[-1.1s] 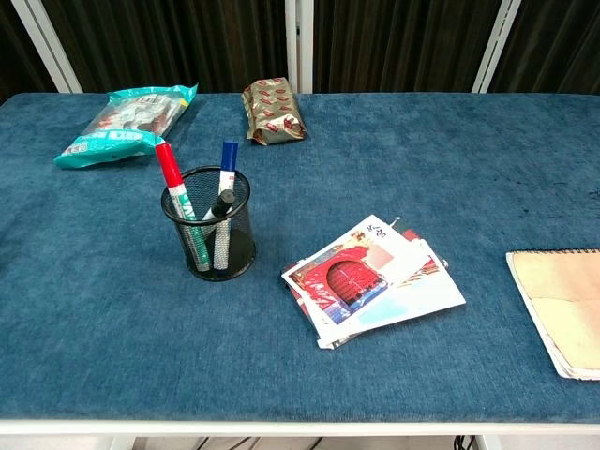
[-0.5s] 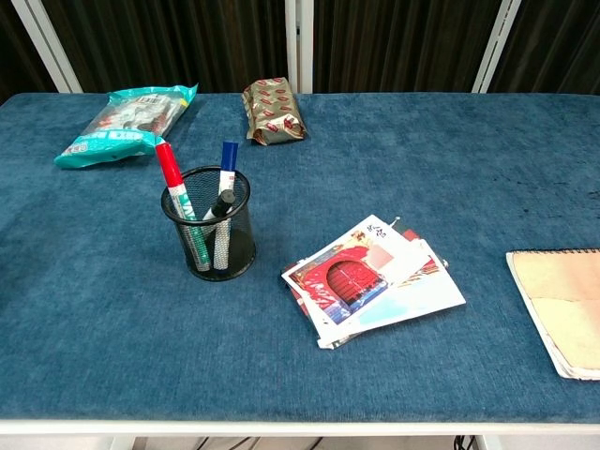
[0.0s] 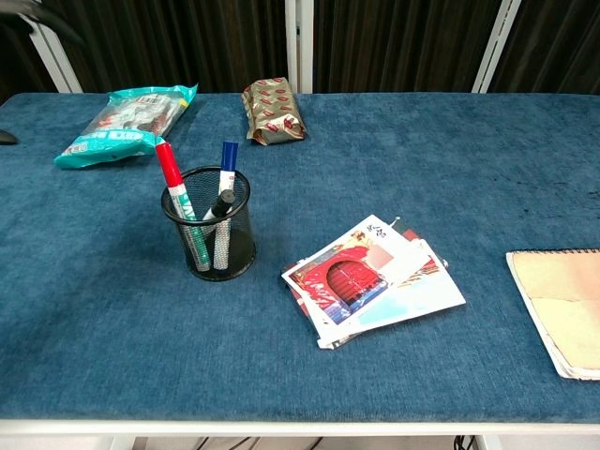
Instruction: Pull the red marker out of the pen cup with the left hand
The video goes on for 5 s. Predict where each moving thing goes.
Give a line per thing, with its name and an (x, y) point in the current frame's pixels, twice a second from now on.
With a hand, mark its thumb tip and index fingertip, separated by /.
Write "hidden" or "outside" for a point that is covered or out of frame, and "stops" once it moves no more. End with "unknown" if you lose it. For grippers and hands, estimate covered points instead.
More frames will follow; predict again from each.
red marker: (183, 206) (183, 206) (183, 206) (183, 206) (183, 206) (183, 206) (183, 206) (184, 205) (180, 195) (144, 138) (79, 30)
five-fingered robot hand: (18, 141)/(84, 45) (120, 165)/(171, 111) (136, 169)/(172, 137) (145, 169)/(174, 145) (150, 167)/(174, 149) (156, 167)/(177, 152) (159, 166)/(174, 155) (162, 165)/(170, 156) (158, 155)/(164, 145) (149, 139)/(155, 129) outside

